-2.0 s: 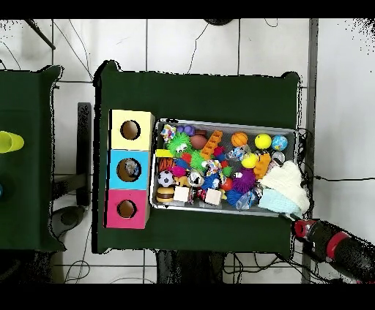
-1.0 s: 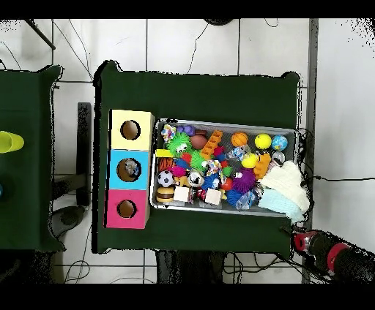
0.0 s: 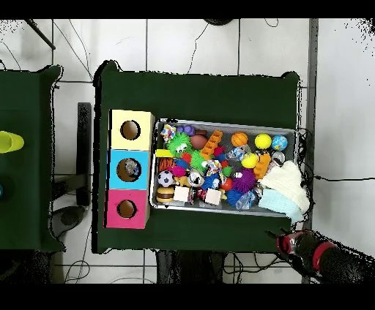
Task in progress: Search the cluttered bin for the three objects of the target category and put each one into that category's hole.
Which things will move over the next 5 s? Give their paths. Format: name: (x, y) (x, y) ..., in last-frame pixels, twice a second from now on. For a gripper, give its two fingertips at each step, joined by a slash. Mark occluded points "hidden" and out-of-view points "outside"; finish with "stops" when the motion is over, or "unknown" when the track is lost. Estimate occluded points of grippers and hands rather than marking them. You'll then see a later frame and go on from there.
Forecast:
gripper: (272, 228)/(282, 226) (273, 206)/(284, 204) (278, 202)/(289, 202) (272, 206)/(282, 207) (266, 207)/(276, 209) (259, 208)/(268, 210) (248, 204)/(258, 207) (239, 203)/(248, 206) (237, 199)/(245, 202) (240, 201)/(248, 204) (245, 205)/(254, 209)

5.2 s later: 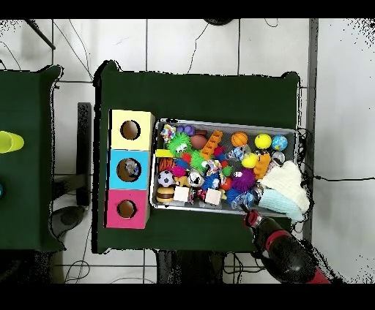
small clear plastic bottle: (243, 200) (243, 200) (238, 198) (237, 196) (237, 197) (238, 198) (237, 199) stops
gripper: (246, 206)/(255, 209) (238, 204)/(246, 207) (230, 202)/(238, 205) (230, 200)/(238, 203) (230, 200)/(238, 203) (231, 203)/(240, 206) (236, 205)/(244, 208) (241, 206)/(249, 209) (245, 212)/(253, 216) (243, 213)/(250, 217) (242, 209)/(249, 212)

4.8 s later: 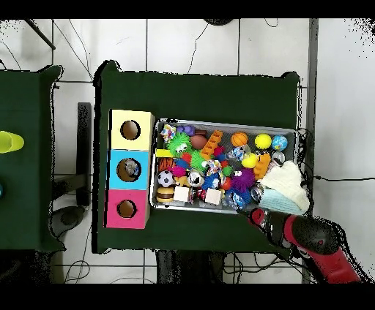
gripper: (241, 211)/(248, 214) (245, 206)/(252, 209) (253, 200)/(260, 203) (253, 204)/(259, 205) (247, 214)/(254, 212) (236, 212)/(243, 207) (238, 207)/(244, 200) (244, 202)/(250, 195) (243, 200)/(250, 193) (240, 197)/(246, 190) (239, 195)/(245, 188)

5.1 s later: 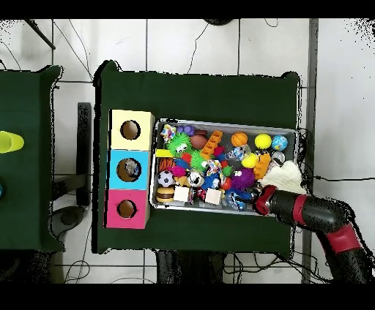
small clear plastic bottle: (236, 201) (235, 200) (235, 199) (235, 199) (235, 199) (235, 199) (235, 199) (234, 199) (231, 199) (225, 199) (224, 198)
gripper: (239, 194)/(245, 187) (240, 196)/(246, 189) (242, 199)/(248, 191) (243, 201)/(249, 193) (245, 204)/(251, 196) (245, 210)/(250, 203) (242, 214)/(248, 206) (239, 214)/(244, 207) (230, 212)/(235, 205) (227, 207)/(227, 207) (227, 204)/(227, 204)

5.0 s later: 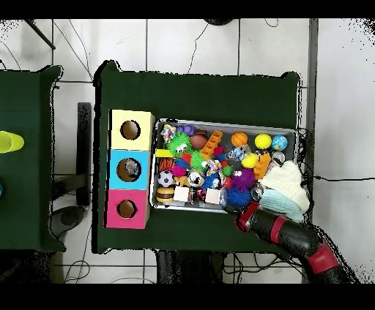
gripper: (227, 204)/(227, 204) (236, 200)/(236, 200) (239, 199)/(242, 196) (234, 201)/(242, 194) (244, 198)/(253, 192) (247, 197)/(257, 193) (239, 198)/(249, 195) (226, 204)/(237, 201) (232, 206)/(243, 204) (241, 208)/(252, 207) (238, 207)/(249, 206)

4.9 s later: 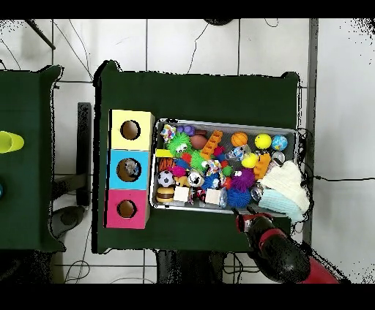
gripper: (238, 207)/(249, 206) (241, 206)/(252, 205) (249, 203)/(260, 202) (246, 202)/(258, 201) (243, 205)/(255, 204) (232, 204)/(243, 203) (221, 203)/(232, 201) (220, 205)/(232, 204) (217, 205)/(228, 203) stops

